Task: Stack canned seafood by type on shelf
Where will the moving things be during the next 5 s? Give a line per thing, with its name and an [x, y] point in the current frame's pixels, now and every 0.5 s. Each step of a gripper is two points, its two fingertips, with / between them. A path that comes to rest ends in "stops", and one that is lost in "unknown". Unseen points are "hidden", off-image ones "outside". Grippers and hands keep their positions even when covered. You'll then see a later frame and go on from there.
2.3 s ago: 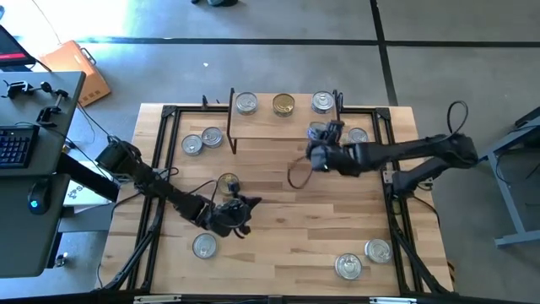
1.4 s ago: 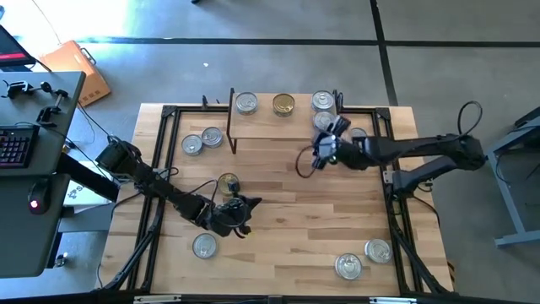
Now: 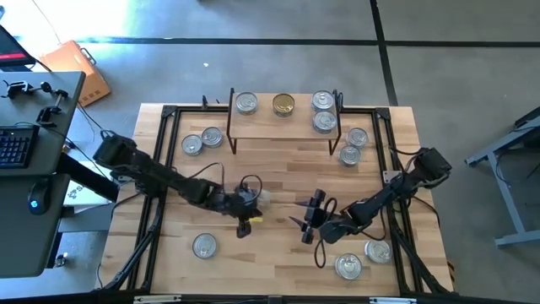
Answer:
gold can: [258, 201] [294, 207] [312, 211] [307, 211] [290, 211] [281, 210] stops
robot's left gripper: [262, 214]/[262, 214] [264, 210]/[264, 210] [274, 216]/[274, 216] [285, 217]/[285, 217] [273, 215]/[273, 219] [274, 215]/[273, 219] [274, 213]/[273, 218] [280, 218]/[280, 218] [277, 225]/[277, 226] [277, 219]/[276, 222] [279, 218]/[279, 218]
robot's right gripper: [290, 216]/[294, 204] [295, 222]/[297, 209] [304, 228]/[305, 218] [314, 222]/[314, 217] [274, 224]/[273, 223] [294, 227]/[294, 226] [298, 226]/[298, 226] [294, 224]/[293, 218] [292, 225]/[291, 211] [297, 227]/[297, 213] [291, 229]/[291, 215]

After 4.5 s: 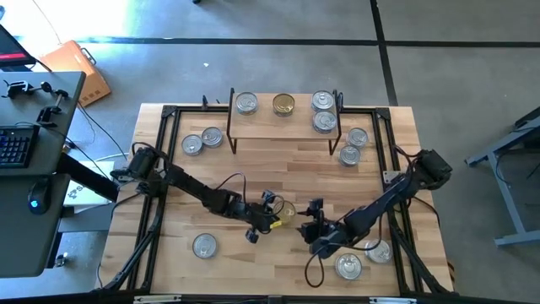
gold can: [284, 212] [282, 211] [281, 209] [282, 210] [283, 198] [284, 178] [285, 158] [285, 140] [284, 126] stops
robot's left gripper: [277, 219]/[276, 222] [279, 218]/[279, 218] [281, 213]/[281, 213] [282, 213]/[282, 213] [264, 201]/[264, 202] [248, 202]/[248, 203] [244, 205]/[244, 206] [249, 206]/[249, 207] stops
robot's right gripper: [297, 227]/[297, 213] [291, 229]/[291, 215] [288, 218]/[287, 204] [286, 217]/[285, 208] [287, 219]/[288, 213] [287, 183]/[288, 177] [290, 159]/[289, 154] [287, 152]/[286, 147] [285, 138]/[285, 130] [286, 137]/[290, 125] [276, 148]/[279, 135]

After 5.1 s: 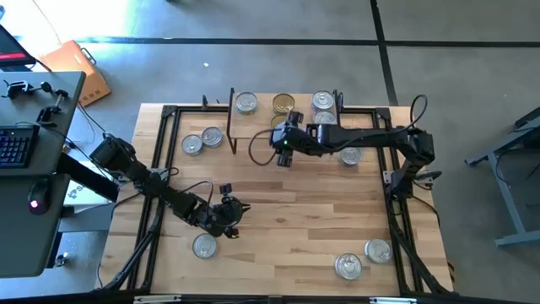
robot's left gripper: [250, 206]/[250, 207] [250, 206]/[250, 207] [249, 208]/[250, 210] [237, 193]/[237, 194] [209, 168]/[214, 171] [208, 153]/[214, 158] [208, 147]/[210, 153] [209, 141]/[211, 150] [212, 138]/[213, 148] [210, 143]/[210, 149] [212, 155]/[212, 156]
robot's right gripper: [276, 142]/[279, 131] [281, 133]/[284, 125] [276, 170]/[277, 161] [288, 222]/[289, 213] [284, 207]/[286, 198] stops

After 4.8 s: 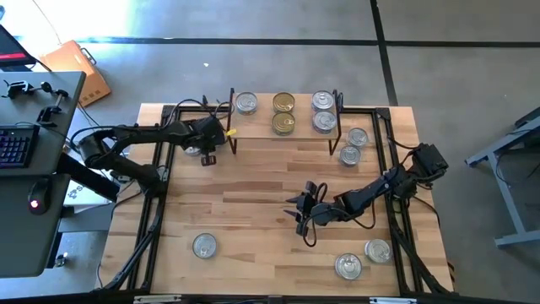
silver can: hidden [231, 180] [251, 197] [265, 208] [265, 208] [265, 209] [266, 209] [268, 207] [270, 206] [269, 201] [266, 207]
robot's left gripper: [211, 148]/[211, 150] [218, 175]/[218, 175] [259, 209]/[259, 209] [263, 220]/[262, 225] [258, 213]/[257, 217] [266, 217]/[266, 217] [257, 218]/[255, 222] [260, 219]/[260, 219] [267, 214]/[267, 214] [272, 211]/[272, 211] [271, 208]/[271, 212]
robot's right gripper: [285, 210]/[287, 202] [285, 210]/[287, 202] [285, 210]/[287, 202] [284, 210]/[286, 202] [284, 213]/[286, 205] [280, 227]/[278, 216] [281, 232]/[278, 216] [284, 235]/[280, 219] [282, 221]/[278, 207] [276, 214]/[274, 201] [275, 212]/[275, 206]

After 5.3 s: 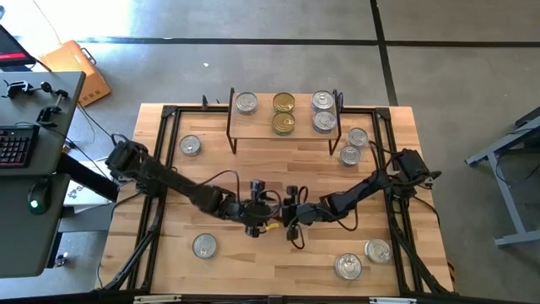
silver can: [268, 208] [270, 206] [270, 208] [271, 208] [261, 197] [247, 169] [249, 148] [249, 130] [246, 126] stops
robot's left gripper: [275, 199]/[273, 211] [272, 203]/[269, 214] [270, 198]/[268, 212] [270, 197]/[269, 210] [257, 198]/[256, 205] [247, 150]/[247, 156] [250, 123]/[250, 129] [252, 125]/[252, 139] [239, 116]/[243, 132] [246, 126]/[248, 140] [242, 120]/[246, 135]

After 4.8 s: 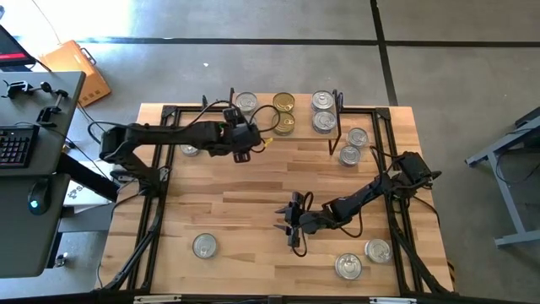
silver can: [378, 251] [378, 251] [378, 251] [378, 251] [376, 250] [334, 229] [289, 195] [286, 196] [281, 201] stops
robot's left gripper: [244, 122]/[246, 136] [250, 147]/[254, 163] [257, 211]/[259, 229] [256, 203]/[259, 220] [258, 198]/[261, 214] [258, 198]/[261, 214] [271, 205]/[274, 220] [277, 190]/[280, 204] [260, 192]/[263, 206] [277, 206]/[280, 222] [282, 209]/[284, 224]
robot's right gripper: [275, 225]/[276, 213] [280, 229]/[281, 217] [320, 235]/[319, 221] [366, 277]/[368, 270] [378, 258]/[378, 258] [332, 236]/[332, 236] [323, 208]/[323, 208] [300, 185]/[300, 185] [301, 218]/[301, 218] [332, 213]/[332, 213] [358, 210]/[358, 210]

